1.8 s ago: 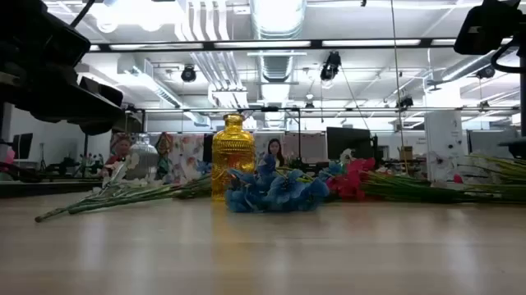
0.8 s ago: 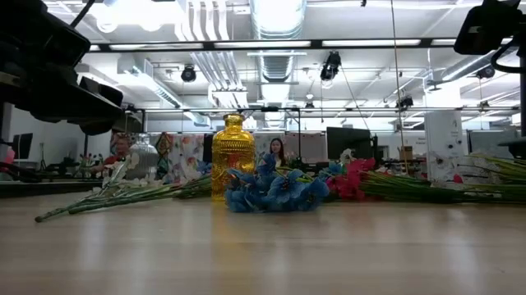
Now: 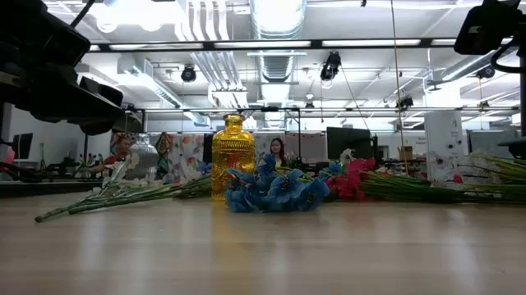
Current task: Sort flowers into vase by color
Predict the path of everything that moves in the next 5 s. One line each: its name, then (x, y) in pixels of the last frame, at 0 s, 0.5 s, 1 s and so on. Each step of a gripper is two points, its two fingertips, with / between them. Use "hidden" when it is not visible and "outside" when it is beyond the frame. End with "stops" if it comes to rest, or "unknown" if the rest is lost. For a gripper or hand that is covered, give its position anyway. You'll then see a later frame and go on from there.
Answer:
robot's left gripper: (115, 114)/(115, 114) (115, 115)/(115, 115) (115, 114)/(115, 114) (115, 115)/(115, 115) (115, 114)/(115, 114) (115, 114)/(115, 114) (115, 114)/(115, 114) (136, 39)/(136, 39) (170, 39)/(170, 39) (95, 142)/(96, 141) (76, 181)/(99, 177)
robot's right gripper: outside/(489, 20) outside/(489, 20) outside/(489, 20) outside/(489, 20) outside/(489, 20) outside/(489, 20) outside/(489, 20) outside outside/(413, 24) outside/(397, 10) outside/(392, 6)

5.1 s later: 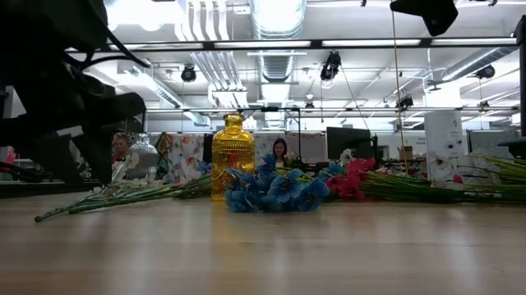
white flower bunch: (127, 189) (132, 172) (137, 154) (141, 136) (194, 27) hidden hidden (263, 4) (226, 12) (238, 23) (255, 28)
robot's left gripper: (79, 186)/(104, 183) (80, 204)/(101, 203) (74, 192)/(75, 192) (94, 120)/(94, 120) (159, 27)/(159, 27) outside outside outside outside outside outside
robot's right gripper: outside/(393, 7) outside/(394, 11) outside/(395, 13) outside/(395, 13) outside/(395, 14) (413, 5)/(401, 29) (416, 35)/(403, 58) (414, 28)/(400, 51) (409, 17)/(396, 43) (399, 16)/(389, 40) (398, 17)/(389, 41)

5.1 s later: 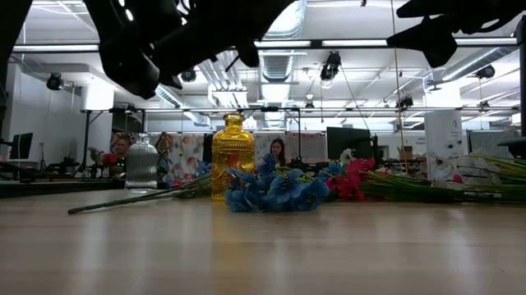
white flower bunch: (259, 29) (252, 20) (207, 18) (201, 7) (247, 74) (152, 220) (152, 193) (152, 198) (159, 196) (180, 105) (163, 14)
robot's left gripper: outside outside outside (188, 6)/(188, 6) (133, 88)/(133, 88) (23, 153)/(23, 153) (36, 157)/(30, 150) (52, 190)/(11, 192) (39, 217)/(17, 223) (45, 143)/(45, 143) outside
robot's right gripper: (398, 18)/(389, 42) (397, 24)/(388, 47) (395, 29)/(386, 49) (389, 44)/(381, 62) stops

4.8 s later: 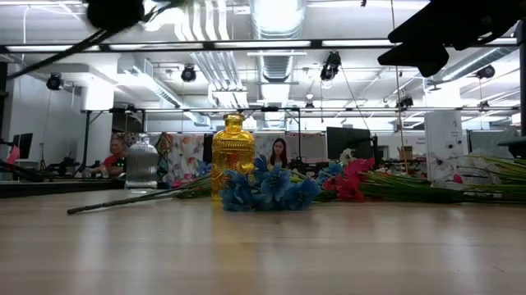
white flower bunch: (140, 16) (197, 11) (239, 10) (228, 12) (227, 14) (227, 19) (222, 32) (219, 40) stops
robot's left gripper: (145, 23)/(145, 23) outside (243, 7)/(243, 7) (229, 13)/(229, 13) (235, 26)/(235, 26) (237, 50)/(243, 41) (236, 76)/(245, 65) (215, 77)/(221, 65) (175, 93)/(176, 77) (142, 125)/(147, 115) (130, 133)/(135, 128)
robot's right gripper: (389, 41)/(380, 60) (388, 39)/(379, 59) (388, 39)/(379, 59) (388, 40)/(380, 59) (388, 39)/(380, 59) (388, 40)/(380, 59) (389, 38)/(380, 59) (389, 38)/(382, 62) (393, 103)/(394, 118) (403, 160)/(409, 159) (392, 188)/(399, 181)

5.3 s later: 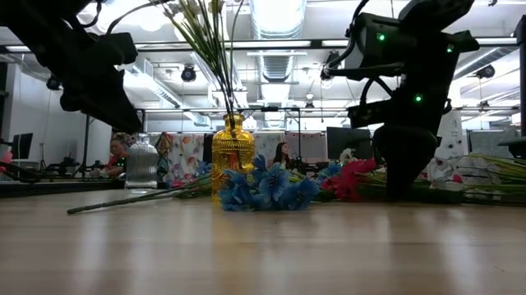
red flower bunch: (388, 187) (388, 172) (375, 118) (343, 44) (341, 38) (347, 49) (348, 63) (343, 82) (338, 97) (334, 103) (334, 103)
robot's right gripper: (389, 200)/(395, 192) (390, 183)/(391, 183) (374, 111)/(374, 111) outside (350, 20)/(350, 20) (352, 36)/(352, 37) (345, 49)/(345, 49) (342, 64)/(345, 65) (341, 79)/(351, 81) (345, 87)/(355, 94) (349, 115)/(341, 119)

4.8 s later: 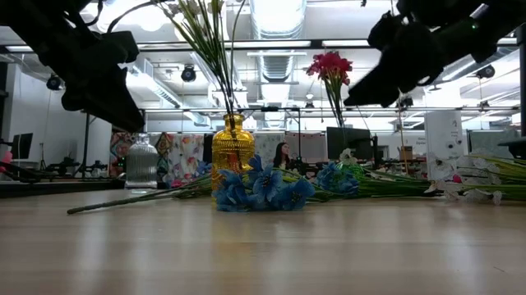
blue flower bunch: (276, 188) (276, 188) (279, 185) (285, 179) (297, 149) (320, 71) (329, 8) (280, 6) (264, 5) (269, 2) hidden
blue flower bunch: (358, 182) (358, 182) (365, 182) (382, 182) (394, 181) (394, 183) stops
white flower bunch: (483, 179) (483, 179) (486, 179) (493, 179) stops
robot's left gripper: (134, 130)/(140, 125) (135, 129)/(141, 124) (111, 143)/(116, 130) (22, 141)/(14, 112) (55, 83)/(27, 33) outside outside outside outside outside outside
robot's right gripper: (350, 94)/(345, 103) (337, 147)/(327, 146) (319, 192)/(309, 184) (319, 200)/(316, 197) (333, 145)/(333, 145) (333, 25)/(332, 25) outside outside outside outside outside

